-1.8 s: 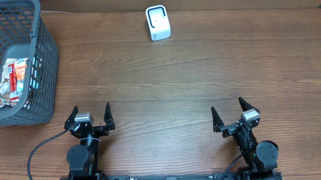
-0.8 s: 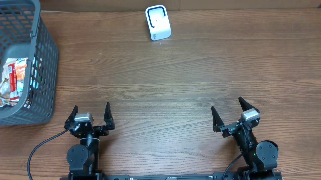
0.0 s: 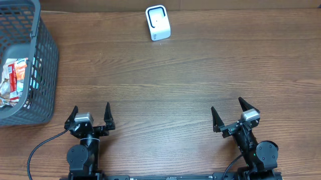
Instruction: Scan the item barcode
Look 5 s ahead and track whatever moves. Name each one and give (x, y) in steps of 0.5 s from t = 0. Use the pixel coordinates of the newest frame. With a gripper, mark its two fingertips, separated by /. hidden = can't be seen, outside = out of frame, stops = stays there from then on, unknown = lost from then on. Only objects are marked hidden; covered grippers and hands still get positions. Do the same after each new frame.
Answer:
robot's left gripper: (79, 106)/(107, 105) (79, 106)/(107, 105) (79, 106)/(107, 105) (79, 106)/(107, 104) (79, 106)/(106, 104) (83, 113)/(111, 114) (72, 89)/(105, 91) (51, 40)/(87, 40) outside/(16, 33) outside/(14, 55) (9, 76)/(34, 68)

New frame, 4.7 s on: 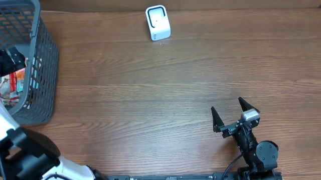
teal packet: (23, 80) (23, 80) hidden (18, 63) hidden hidden hidden (181, 90) (190, 95) (198, 100) (199, 100)
small orange packet: (21, 69) (21, 69) (21, 66) (11, 54) hidden hidden hidden hidden hidden hidden hidden
robot's left gripper: outside/(24, 60) (15, 80)/(38, 72) (30, 84)/(41, 80) (15, 74)/(27, 69) outside (66, 50)/(82, 43) (140, 72)/(154, 70) (178, 95)/(190, 95) (189, 101)/(202, 102) (188, 102)/(206, 103) (186, 98)/(210, 102)

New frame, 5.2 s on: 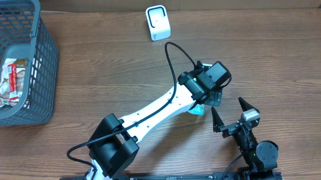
teal packet: (199, 100) (198, 100) (196, 99) (194, 99) (187, 98) (178, 98) stops
small orange packet: hidden hidden hidden hidden hidden (157, 98) (155, 101) stops
robot's left gripper: (189, 91)/(214, 96) (184, 91)/(208, 98) (187, 91)/(202, 95) (190, 92)/(196, 94) (172, 90)/(176, 91) (150, 90)/(166, 97) (140, 91)/(159, 98) (92, 34)/(121, 31) outside/(5, 30) outside/(16, 70) (12, 86)/(35, 81)

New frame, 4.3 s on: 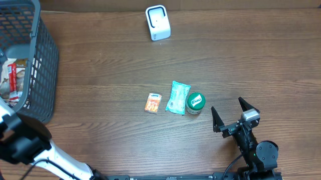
beige snack pouch: (15, 82) (15, 81) (16, 80) (16, 78) (15, 72) hidden (31, 42) (72, 58) (112, 86) (121, 101) (122, 103)
red stick packet: (13, 82) (13, 81) (14, 80) (14, 78) (12, 73) hidden (28, 49) (69, 65) (109, 91) (118, 103) (120, 105)
robot's left gripper: outside (8, 84)/(32, 78) (14, 87)/(37, 82) (24, 87)/(31, 85) (22, 78)/(23, 78) outside (4, 38)/(4, 37) (81, 61)/(81, 60) (118, 89)/(119, 89) (122, 105)/(123, 105) (124, 106)/(125, 106)

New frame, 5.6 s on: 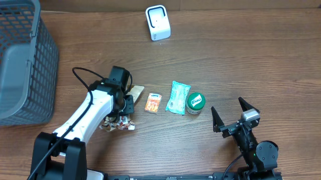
red stick packet: (121, 109) (124, 111) (124, 111) (123, 111) (123, 111) (123, 111) (125, 109) (127, 109) (127, 109) (126, 110) (123, 112)
robot's left gripper: (125, 110)/(126, 110) (127, 114)/(128, 114) (127, 113)/(128, 113) (118, 113)/(138, 111) (112, 112)/(135, 110) (104, 113)/(121, 110) (109, 120)/(124, 117) (115, 118)/(126, 116) (115, 105)/(127, 102) (120, 113)/(128, 110) (123, 113)/(123, 113)

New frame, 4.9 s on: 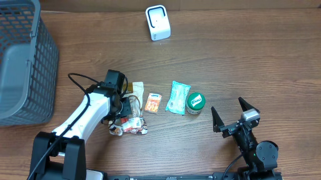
robot's left gripper: (122, 114)/(125, 113) (122, 112)/(123, 112) (121, 111)/(122, 111) (109, 107)/(130, 107) (105, 68)/(131, 68) stops
robot's right gripper: (213, 109)/(239, 99) (213, 109)/(239, 99) (213, 109)/(239, 99) (213, 109)/(239, 99) (213, 109)/(239, 99) (217, 107)/(243, 99) (213, 109)/(238, 99) (237, 113)/(269, 103) (215, 84)/(240, 84) (198, 90)/(219, 98) (189, 92)/(210, 100)

